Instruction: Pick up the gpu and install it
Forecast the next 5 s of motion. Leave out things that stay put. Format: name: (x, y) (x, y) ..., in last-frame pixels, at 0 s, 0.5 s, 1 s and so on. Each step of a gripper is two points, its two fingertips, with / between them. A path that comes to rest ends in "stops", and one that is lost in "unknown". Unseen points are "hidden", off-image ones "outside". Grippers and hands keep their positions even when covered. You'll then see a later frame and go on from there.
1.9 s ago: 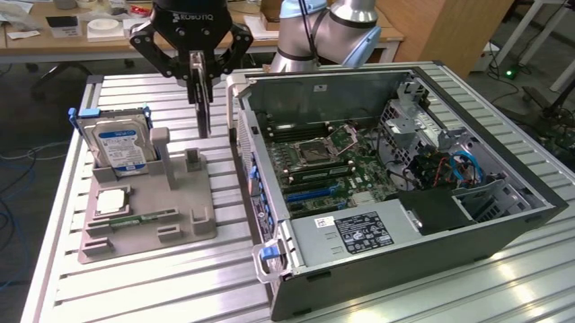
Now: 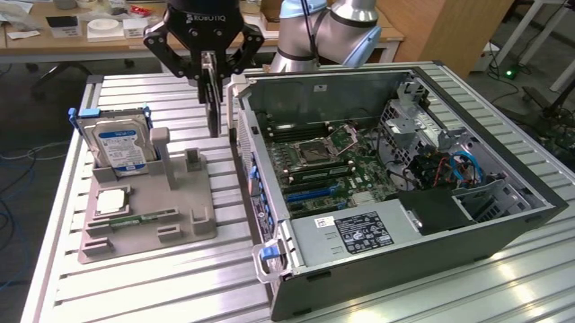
graphics card: (213, 97) (213, 97) (214, 97) (215, 97) (215, 95) (215, 93) (215, 91) (215, 91) (218, 90) (224, 90) (231, 90)
gripper: (217, 100)/(204, 101) (218, 100)/(205, 101) (219, 100)/(206, 101) (219, 100)/(206, 101) (218, 99)/(205, 100) (219, 95)/(205, 96) (218, 94)/(205, 95) (218, 94)/(205, 95) (219, 94)/(206, 95) (226, 93)/(213, 94) (234, 93)/(221, 94)

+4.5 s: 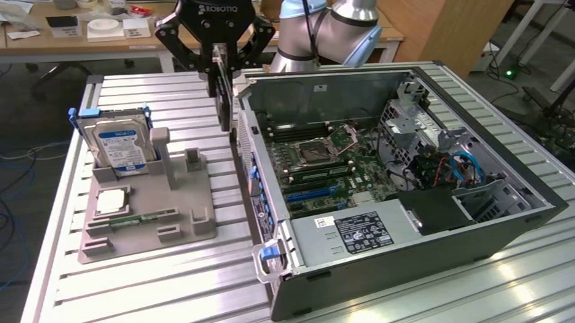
graphics card: (224, 90) (231, 90) (238, 90) (243, 90) (246, 90) (250, 90) (254, 90) (258, 90) (263, 90) (267, 91) (271, 91)
gripper: (226, 93)/(213, 94) (234, 93)/(221, 94) (241, 93)/(228, 94) (244, 93)/(231, 94) (247, 93)/(234, 94) (251, 93)/(238, 94) (253, 93)/(241, 94) (257, 93)/(245, 94) (261, 93)/(249, 94) (265, 93)/(253, 94) (270, 93)/(258, 94)

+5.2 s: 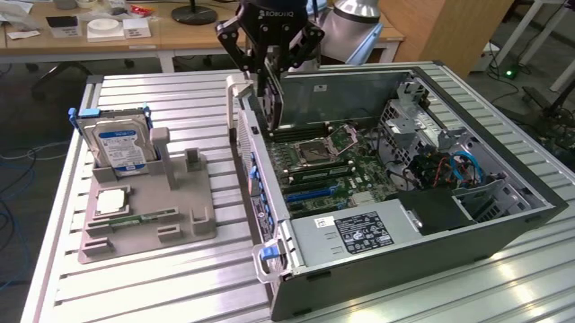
graphics card: (272, 91) (276, 90) (277, 90) (279, 90) (281, 91) (286, 91) (292, 91) (298, 90) (303, 90) (306, 90) (310, 90)
gripper: (271, 93)/(259, 94) (274, 93)/(262, 94) (275, 94)/(263, 95) (276, 94)/(264, 95) (279, 94)/(267, 95) (284, 94)/(272, 95) (289, 94)/(278, 95) (295, 93)/(284, 94) (300, 93)/(289, 94) (303, 93)/(292, 94) (306, 93)/(295, 94)

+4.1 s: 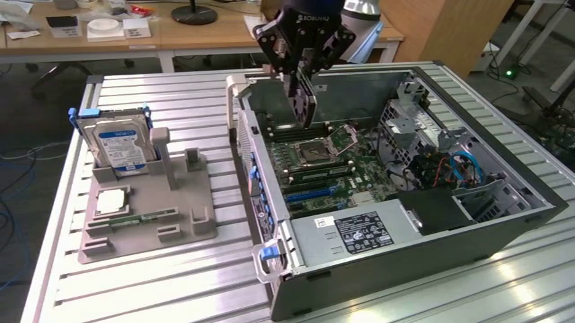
graphics card: (304, 90) (307, 90) (310, 90) (314, 90) (319, 90) (323, 90) (325, 90) (329, 90) (333, 90) (337, 90) (341, 91)
gripper: (301, 93)/(290, 94) (304, 93)/(293, 94) (306, 93)/(296, 94) (310, 93)/(300, 94) (315, 93)/(305, 94) (318, 93)/(308, 94) (320, 93)/(310, 94) (324, 93)/(314, 94) (328, 93)/(317, 94) (331, 93)/(321, 94) (337, 93)/(327, 94)

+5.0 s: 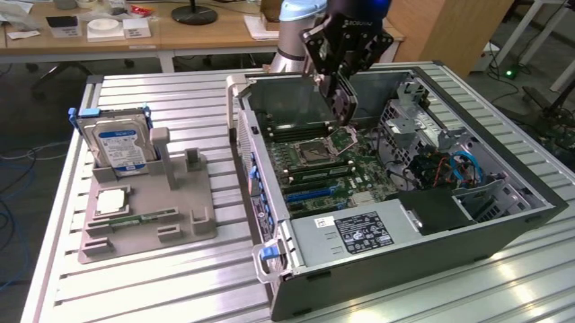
graphics card: (341, 91) (347, 91) (352, 91) (357, 92) (360, 92) (364, 92) stops
gripper: (337, 93)/(327, 94) (341, 93)/(331, 94) (346, 93)/(337, 94) (352, 93)/(342, 94) (355, 93)/(345, 94) (358, 94)/(349, 94) (362, 94)/(352, 94) stops

